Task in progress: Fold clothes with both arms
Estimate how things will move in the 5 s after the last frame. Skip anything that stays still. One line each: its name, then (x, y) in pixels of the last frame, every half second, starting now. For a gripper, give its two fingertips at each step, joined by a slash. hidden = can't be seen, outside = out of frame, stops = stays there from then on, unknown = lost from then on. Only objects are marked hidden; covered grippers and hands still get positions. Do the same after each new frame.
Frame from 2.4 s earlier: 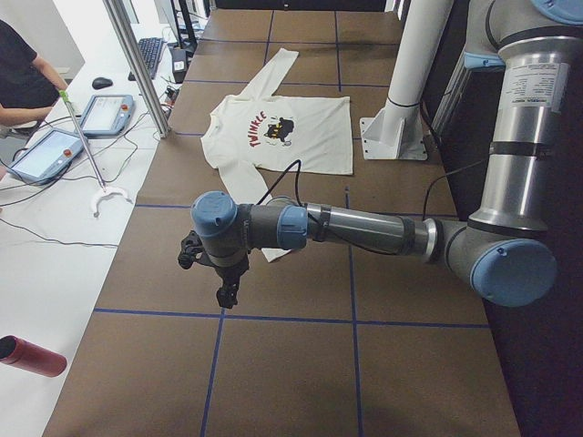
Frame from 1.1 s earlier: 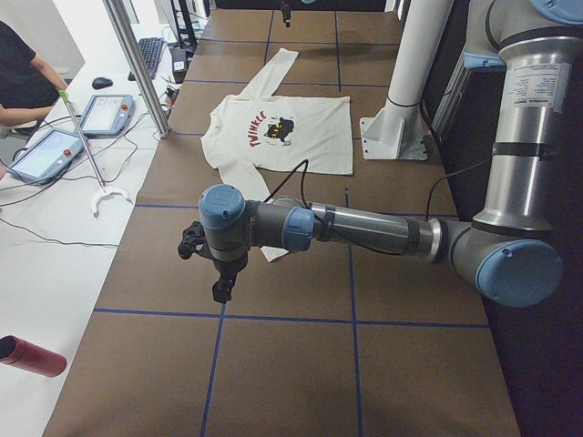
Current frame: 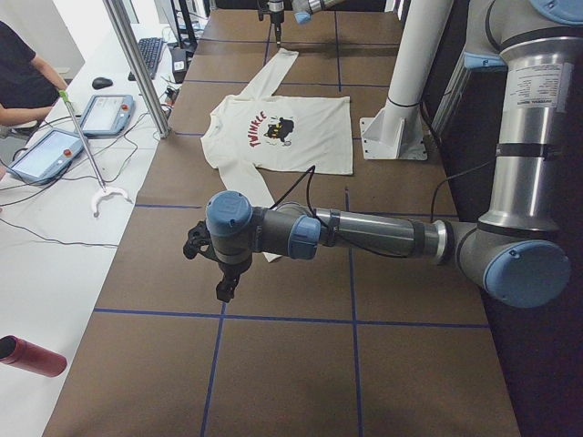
robot's right gripper: (279, 47)/(279, 42) (280, 51)/(280, 46) (282, 52)/(282, 48) (281, 50)/(281, 50) (276, 49)/(276, 49) (277, 67)/(277, 67) (290, 97)/(290, 97) (301, 112)/(301, 112) (294, 140)/(294, 140) (290, 153)/(290, 153) (279, 160)/(279, 160)

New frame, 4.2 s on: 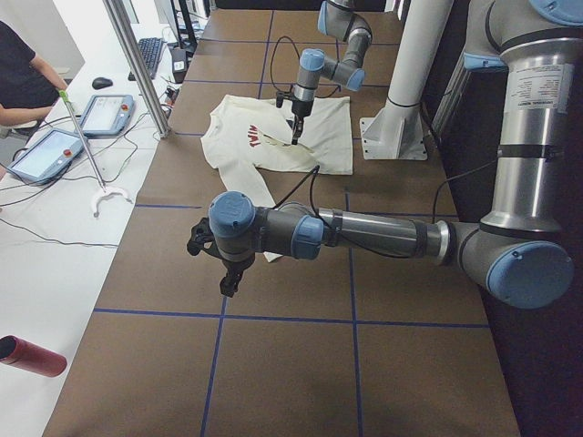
robot's left gripper: (234, 289)/(249, 258) (234, 288)/(249, 258) (234, 287)/(249, 257) (237, 278)/(251, 249) (250, 269)/(257, 242) (266, 266)/(271, 243) (270, 265)/(274, 247) (269, 264)/(273, 248) (270, 264)/(274, 250) (271, 261)/(273, 254) (271, 249)/(271, 249)
robot's right gripper: (294, 145)/(294, 145) (286, 157)/(286, 156) (277, 160)/(277, 160) (275, 161)/(275, 156) (275, 126)/(277, 121) (267, 81)/(271, 78) (267, 68)/(272, 66) stops

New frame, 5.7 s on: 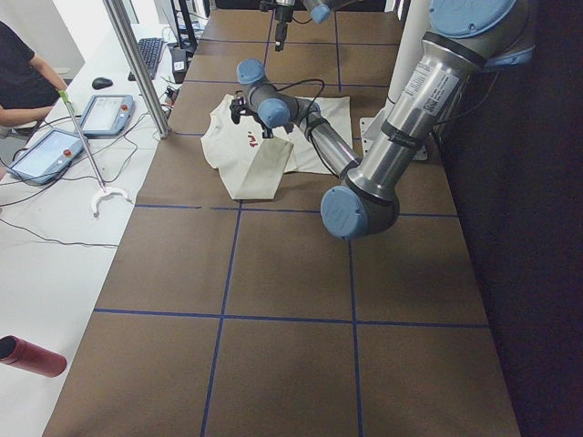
robot's left gripper: (270, 141)/(270, 141) (271, 90)/(271, 90) (284, 89)/(284, 89) (281, 89)/(281, 86) (272, 96)/(270, 83) (261, 114)/(262, 100) (261, 121)/(261, 108) (261, 124)/(261, 109) (261, 123)/(261, 109) (265, 125)/(264, 110) (303, 144)/(300, 129)
robot's right gripper: (277, 53)/(280, 51) (278, 36)/(280, 34) (277, 29)/(279, 28) (277, 30)/(279, 28) (286, 51)/(289, 48) (312, 84)/(316, 79) (335, 100)/(341, 94) (344, 101)/(349, 95) (346, 101)/(350, 97) stops

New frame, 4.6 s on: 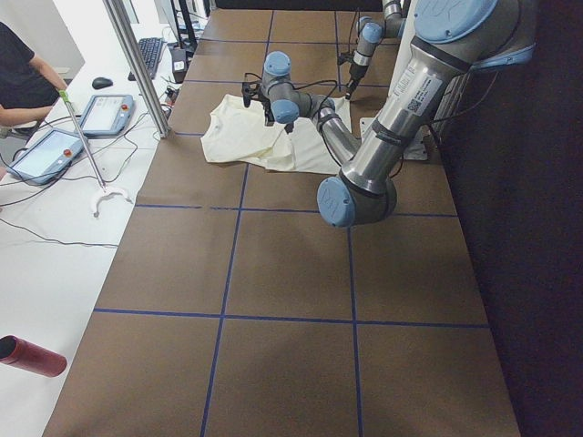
cream long-sleeved shirt: (279, 134) (279, 134) (279, 134) (279, 134) (279, 133) (280, 133) (281, 132) (277, 133) (269, 133) (262, 134) (256, 134)
robot's left gripper: (268, 126)/(267, 111) (310, 149)/(306, 135) (341, 171)/(335, 159) (349, 175)/(344, 164) (350, 175)/(346, 167) (349, 173)/(348, 172) (354, 165)/(354, 165) (359, 158)/(359, 158) (337, 141)/(337, 141) (279, 143)/(279, 143) (241, 157)/(241, 157)
robot's right gripper: (347, 99)/(347, 99) (347, 96)/(347, 96) (347, 96)/(347, 96) (347, 96)/(347, 96) (347, 96)/(347, 96) (347, 96)/(347, 96) (347, 94)/(347, 94) (349, 90)/(350, 90) (338, 86)/(338, 86) (295, 89)/(295, 89) (257, 91)/(257, 91)

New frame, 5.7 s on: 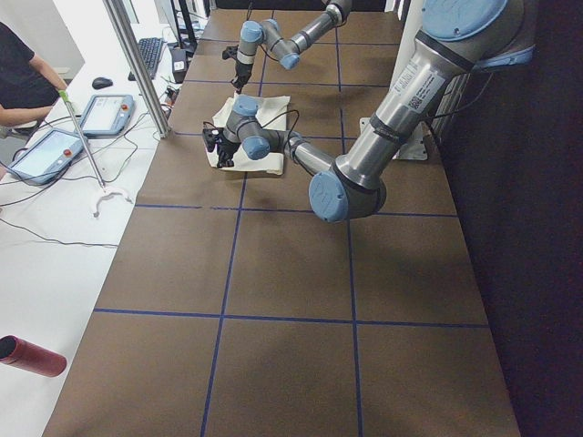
cream long-sleeved shirt: (249, 134) (246, 135) (246, 137) (245, 138) (245, 138) (245, 138) (245, 138) (268, 130) (291, 122) (311, 115) (310, 116)
robot's left gripper: (220, 168)/(220, 167) (219, 173)/(219, 173) (221, 178)/(221, 177) (223, 177)/(221, 167) (225, 166)/(223, 154) (227, 166)/(225, 154) (228, 166)/(225, 154) (228, 168)/(225, 156) (230, 165)/(227, 152) (255, 142)/(253, 129) (290, 135)/(285, 122)
robot's right gripper: (239, 93)/(239, 93) (233, 93)/(233, 93) (230, 94)/(231, 94) (227, 95)/(232, 92) (257, 95)/(266, 90) (275, 100)/(284, 95) (276, 103)/(284, 98) (282, 100)/(282, 100) (320, 93)/(320, 93) (366, 90)/(366, 89) (351, 88)/(357, 81)

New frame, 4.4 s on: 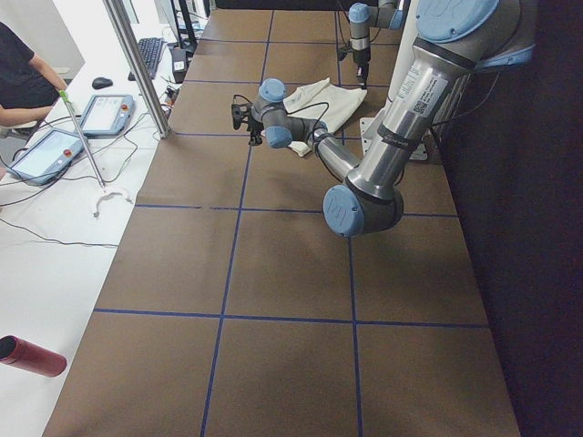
cream long-sleeved shirt: (312, 115) (310, 116) (308, 116) (308, 117) (304, 118) (298, 121) (290, 124) (279, 128) (267, 132) stops
robot's left gripper: (250, 145)/(249, 132) (285, 135)/(280, 122) (311, 147)/(305, 137) (313, 152)/(308, 143) (308, 152)/(304, 147) (295, 147)/(295, 147) (249, 140)/(248, 140) (219, 138)/(219, 137) (230, 133)/(228, 124) (246, 133)/(244, 123) (247, 134)/(246, 124)
robot's right gripper: (363, 90)/(364, 89) (355, 89)/(360, 83) (326, 82)/(336, 77) (322, 85)/(331, 80) (321, 86)/(331, 81) (321, 86)/(330, 81) (318, 89)/(327, 84) (309, 97)/(319, 92) (311, 105)/(319, 99) (313, 119)/(314, 108) (315, 121)/(311, 108)

